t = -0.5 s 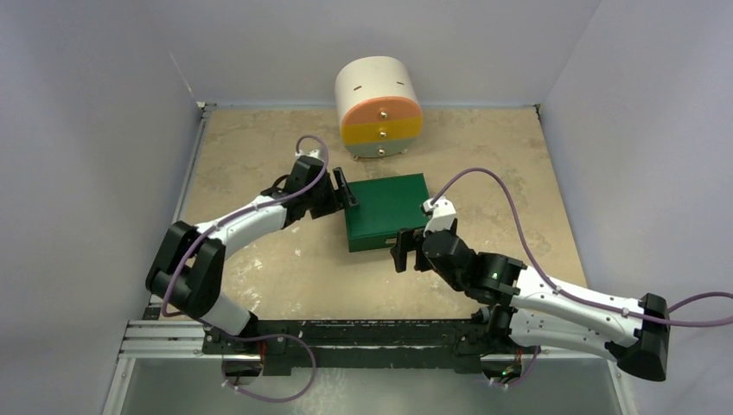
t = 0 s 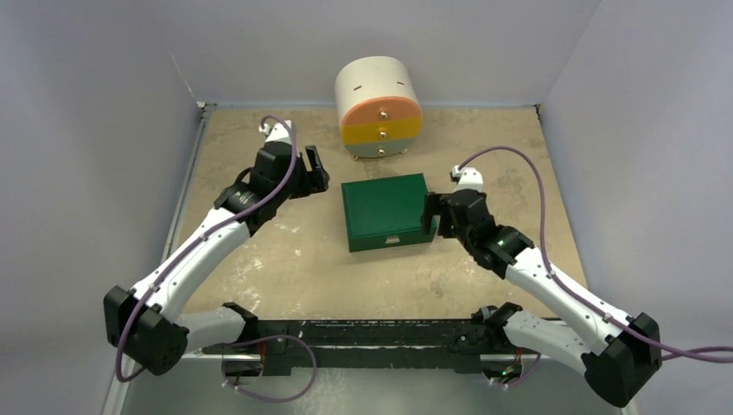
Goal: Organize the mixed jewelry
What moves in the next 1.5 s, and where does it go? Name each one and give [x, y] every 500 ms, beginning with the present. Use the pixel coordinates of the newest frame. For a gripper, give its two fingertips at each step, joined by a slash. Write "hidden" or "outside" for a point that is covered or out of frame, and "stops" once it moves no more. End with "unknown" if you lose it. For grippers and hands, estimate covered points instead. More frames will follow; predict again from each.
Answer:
robot's left gripper: [301, 181]/[327, 177] [265, 175]/[297, 172] [246, 188]/[278, 185] [246, 188]/[278, 186]
robot's right gripper: [422, 217]/[456, 217] [439, 195]/[473, 198] [457, 191]/[491, 193] [458, 198]/[492, 196]

